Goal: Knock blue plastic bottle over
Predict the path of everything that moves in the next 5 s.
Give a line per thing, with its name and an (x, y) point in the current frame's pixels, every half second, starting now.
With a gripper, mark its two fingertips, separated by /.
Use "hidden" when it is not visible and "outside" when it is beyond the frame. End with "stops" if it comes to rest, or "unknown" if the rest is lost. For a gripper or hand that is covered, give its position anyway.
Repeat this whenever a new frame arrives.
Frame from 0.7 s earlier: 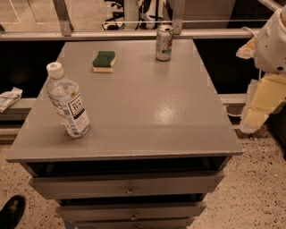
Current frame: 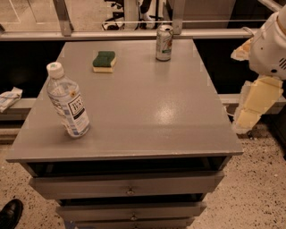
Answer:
clear plastic bottle with blue and white label: (69, 103) (69, 103) (69, 103) (69, 103) (69, 103) (69, 103) (69, 103) (69, 102) (69, 100) (74, 94) (96, 70)
robot gripper: (239, 130)/(233, 56) (203, 132)/(204, 66) (176, 131)/(183, 69) (157, 129)/(169, 69) (129, 130)/(145, 72) (97, 132)/(117, 77) (70, 134)/(94, 80) (51, 133)/(76, 83) (49, 123)/(67, 88) (54, 110)/(68, 86) (80, 85)/(90, 64)

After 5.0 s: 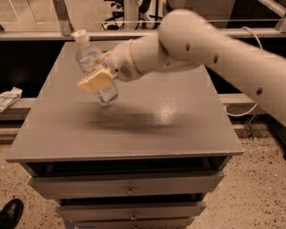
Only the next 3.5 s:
clear plastic bottle with blue and white label: (96, 70) (116, 65) (126, 73) (128, 85) (119, 92) (120, 93) stops
robot gripper: (80, 85)/(90, 64) (103, 81)/(108, 60) (118, 89)/(121, 68) (122, 102)/(126, 80) (114, 111)/(118, 87) (113, 116)/(119, 79) (111, 120)/(121, 72) (124, 112)/(132, 67)

